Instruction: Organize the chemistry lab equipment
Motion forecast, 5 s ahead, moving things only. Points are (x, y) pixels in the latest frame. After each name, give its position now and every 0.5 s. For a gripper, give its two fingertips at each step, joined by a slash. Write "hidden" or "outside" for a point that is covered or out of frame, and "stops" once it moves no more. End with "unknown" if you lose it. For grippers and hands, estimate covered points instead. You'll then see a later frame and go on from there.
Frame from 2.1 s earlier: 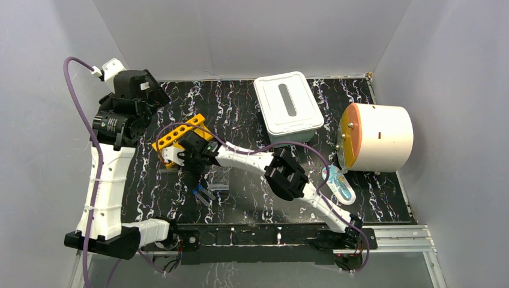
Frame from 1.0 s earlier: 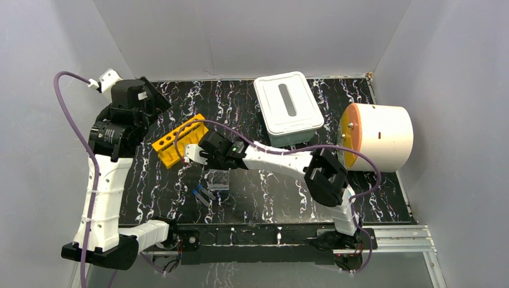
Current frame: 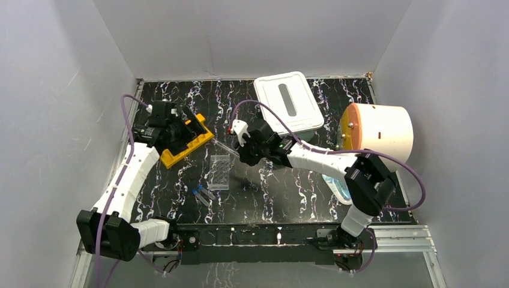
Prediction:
clear glass test tube: (227, 149) (223, 148) (223, 147) (222, 145) (219, 139) (219, 134) (217, 130) (217, 130) (218, 130) (210, 128) (182, 109)
robot's left gripper: (187, 146)/(206, 131) (207, 147)/(219, 135) (215, 143)/(220, 137) (218, 141)/(220, 139) (220, 133)/(222, 131) (220, 128)/(223, 127) (213, 118)/(220, 113) (213, 120)/(218, 117) (216, 122)/(219, 121) (203, 114)/(207, 114) (182, 99)/(186, 98)
robot's right gripper: (241, 159)/(243, 156) (232, 157)/(234, 155) (230, 156)/(232, 153) (229, 156)/(232, 153) (216, 146)/(225, 136) (220, 143)/(222, 140) (221, 143)/(223, 140) (221, 142)/(223, 139) (220, 144)/(222, 141) (220, 142)/(230, 130) (235, 131)/(247, 120)

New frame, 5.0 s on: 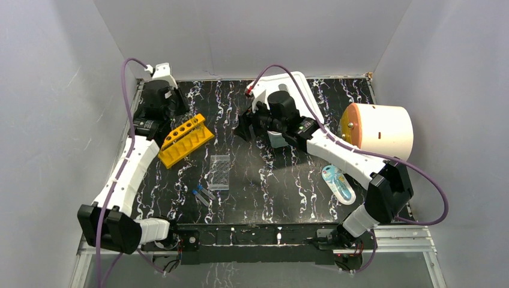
clear glass test tube: (182, 109) (186, 108) (188, 110) (190, 112) (190, 114) hidden hidden (196, 123) stops
robot's left gripper: (182, 100)/(186, 99) (181, 88)/(186, 88) (183, 92)/(187, 92) (185, 97)/(189, 96) (186, 102)/(190, 101) (186, 107)/(190, 106) (185, 108)/(189, 108) (180, 112)/(194, 109) (169, 98)/(193, 91) (156, 107)/(181, 95) (131, 111)/(156, 92)
robot's right gripper: (234, 131)/(246, 120) (245, 132)/(257, 120) (250, 136)/(263, 124) (252, 136)/(265, 124) (254, 136)/(267, 125) (256, 135)/(270, 124) (259, 133)/(272, 123) (260, 132)/(274, 122) (258, 134)/(272, 123) (231, 140)/(243, 130) (204, 186)/(208, 180)

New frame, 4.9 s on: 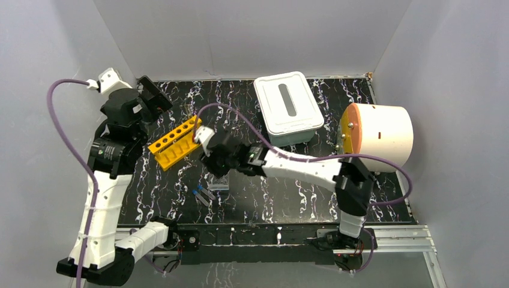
blue-capped test tube: (207, 192) (207, 192) (207, 192) hidden hidden hidden (236, 142) (236, 143) (236, 143) (233, 144) (218, 145)
robot's left gripper: (138, 110)/(163, 93) (128, 112)/(154, 94) (124, 113)/(151, 95) (123, 113)/(149, 95) (129, 117)/(155, 99) (154, 124)/(177, 107) (197, 132)/(215, 119) (221, 136)/(229, 128) (229, 139)/(232, 135) (230, 142)/(230, 141) (217, 141)/(218, 140)
robot's right gripper: (209, 170)/(214, 163) (201, 190)/(203, 187) (202, 191)/(205, 186) (204, 191)/(206, 187) (206, 188)/(207, 186) (217, 179)/(218, 177) (235, 138)/(237, 137) (232, 139)/(234, 138) (230, 143)/(232, 142) (229, 145)/(231, 143) (229, 147)/(240, 138)

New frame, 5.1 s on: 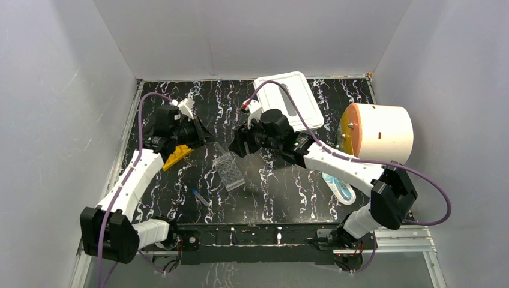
robot's left gripper: (216, 140)/(217, 140) (215, 144)/(217, 144) (215, 151)/(217, 152) (214, 151)/(216, 152) (214, 154)/(216, 155) (217, 150)/(219, 151) (219, 146)/(221, 147) (218, 147)/(220, 147) (213, 144)/(225, 144) (198, 115)/(221, 112) (162, 94)/(187, 82)
robot's right gripper: (229, 146)/(241, 138) (241, 147)/(255, 141) (244, 147)/(258, 142) (246, 150)/(259, 146) (247, 151)/(261, 146) (248, 150)/(262, 146) (249, 149)/(263, 145) (250, 148)/(264, 144) (250, 148)/(263, 144) (245, 148)/(260, 142) (215, 173)/(227, 162)

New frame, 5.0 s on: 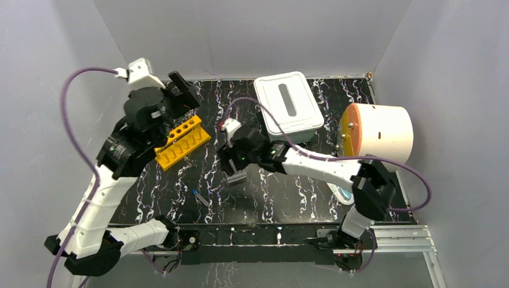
blue-capped test tube: (201, 198) hidden hidden hidden hidden hidden hidden (245, 140) (242, 141) (241, 142) (238, 142)
robot's left gripper: (169, 96)/(194, 86) (149, 96)/(176, 84) (147, 98)/(175, 87) (147, 100)/(175, 89) (148, 100)/(175, 88) (160, 99)/(186, 87) (178, 107)/(203, 96) (220, 129)/(237, 120) (233, 137)/(240, 131) (237, 137)/(240, 135) (238, 137)/(239, 136)
robot's right gripper: (221, 168)/(234, 157) (195, 198)/(204, 184) (203, 204)/(208, 194) (203, 203)/(205, 199) (208, 199)/(209, 197) (223, 179)/(224, 177) (244, 157)/(247, 156) (245, 146)/(248, 145) (243, 147)/(245, 146) stops

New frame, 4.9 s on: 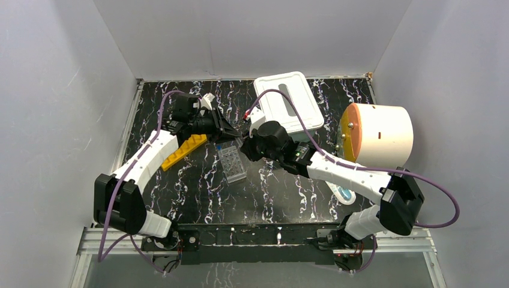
blue-capped test tube: (240, 142) (233, 141) (227, 139) hidden hidden hidden hidden hidden hidden hidden hidden
robot's left gripper: (238, 138)/(241, 135) (237, 138)/(239, 137) (221, 134)/(223, 134) (223, 141)/(225, 142) (222, 145)/(224, 145) stops
robot's right gripper: (241, 148)/(243, 147) (238, 151)/(244, 147) (236, 150)/(249, 142) (247, 143)/(261, 137) (255, 142)/(269, 137) stops

